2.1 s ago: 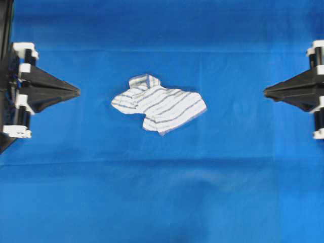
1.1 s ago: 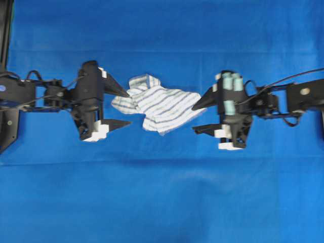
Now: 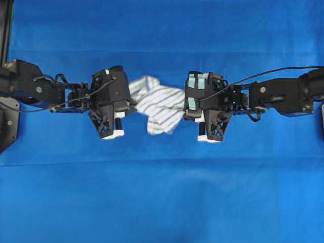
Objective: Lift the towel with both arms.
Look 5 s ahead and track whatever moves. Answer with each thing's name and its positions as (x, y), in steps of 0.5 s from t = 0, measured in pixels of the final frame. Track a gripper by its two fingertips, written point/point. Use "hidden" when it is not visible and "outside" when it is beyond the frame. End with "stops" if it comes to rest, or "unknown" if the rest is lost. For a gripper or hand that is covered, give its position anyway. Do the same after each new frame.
white towel with blue stripes: (157, 104) (159, 104) (157, 81) (157, 69) (156, 91) (153, 114) (153, 117) (153, 117) (153, 117) (152, 118) (148, 118)
robot's left gripper: (138, 109)/(138, 113) (138, 104)/(138, 108) (125, 77)/(125, 82) (121, 67)/(121, 73) (122, 47)/(121, 93) (125, 58)/(125, 104) (127, 91)/(128, 127) (130, 112)/(130, 144) (132, 115)/(132, 144) (132, 127)/(132, 130) (127, 112)/(127, 115)
robot's right gripper: (184, 119)/(184, 108) (184, 105)/(184, 92) (190, 77)/(191, 60) (192, 66)/(193, 47) (193, 85)/(193, 41) (196, 96)/(196, 50) (189, 134)/(189, 100) (185, 150)/(184, 120) (184, 153)/(183, 124) (181, 139)/(181, 130) (180, 119)/(180, 108)

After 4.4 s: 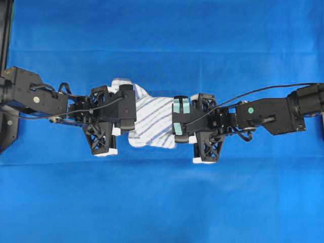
white towel with blue stripes: (152, 117) (147, 121) (155, 94) (147, 67) (144, 74) (141, 88) (146, 102) (149, 107) stops
robot's left gripper: (132, 127)/(132, 130) (129, 115)/(129, 118) (114, 77)/(114, 82) (100, 35)/(100, 40) (98, 31)/(99, 36) (100, 14)/(102, 55) (119, 51)/(119, 101) (137, 89)/(138, 128) (142, 103)/(143, 136) (135, 109)/(137, 140) (135, 115)/(136, 138)
robot's right gripper: (181, 140)/(181, 131) (179, 123)/(179, 113) (187, 77)/(188, 63) (195, 48)/(196, 31) (197, 42)/(199, 24) (196, 59)/(201, 6) (194, 80)/(198, 29) (192, 112)/(194, 74) (183, 127)/(184, 95) (178, 127)/(180, 99) (179, 125)/(180, 99)

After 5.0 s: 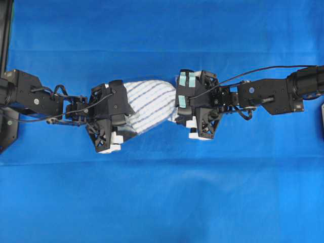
white towel with blue stripes: (149, 107) (149, 107) (149, 107) (148, 90) (149, 67) (162, 66) (175, 65) (174, 112) stops
robot's left gripper: (135, 114)/(136, 138) (134, 123)/(134, 126) (132, 118)/(132, 121) (117, 94)/(117, 98) (108, 52)/(108, 58) (102, 36)/(102, 43) (105, 7)/(102, 70) (124, 32)/(122, 89) (146, 71)/(145, 114) (154, 94)/(153, 130) (158, 106)/(158, 137)
robot's right gripper: (179, 125)/(180, 99) (180, 116)/(181, 103) (176, 112)/(177, 96) (185, 80)/(187, 59) (194, 45)/(197, 19) (201, 34)/(205, 7) (201, 51)/outside (198, 67)/(204, 14) (196, 115)/(199, 75) (194, 138)/(197, 106) (195, 146)/(199, 117)

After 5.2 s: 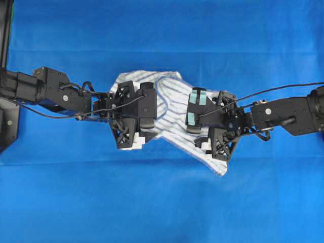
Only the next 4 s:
white towel with blue stripes: (173, 112) (173, 112) (174, 115) (162, 110) (151, 75) (145, 52) (150, 73) (155, 93) (157, 106)
robot's left gripper: (159, 108)/(158, 138) (157, 120)/(157, 127) (154, 119)/(154, 122) (146, 96)/(146, 100) (122, 59)/(122, 64) (108, 36)/(107, 42) (115, 38)/(115, 44) (109, 8)/(107, 70) (114, 32)/(113, 86)
robot's right gripper: (195, 148)/(199, 119) (195, 140)/(197, 128) (193, 137)/(195, 126) (194, 112)/(196, 99) (194, 72)/(198, 55) (199, 46)/(203, 26) (197, 48)/(201, 27) (193, 59)/(203, 3) (185, 82)/(191, 32)

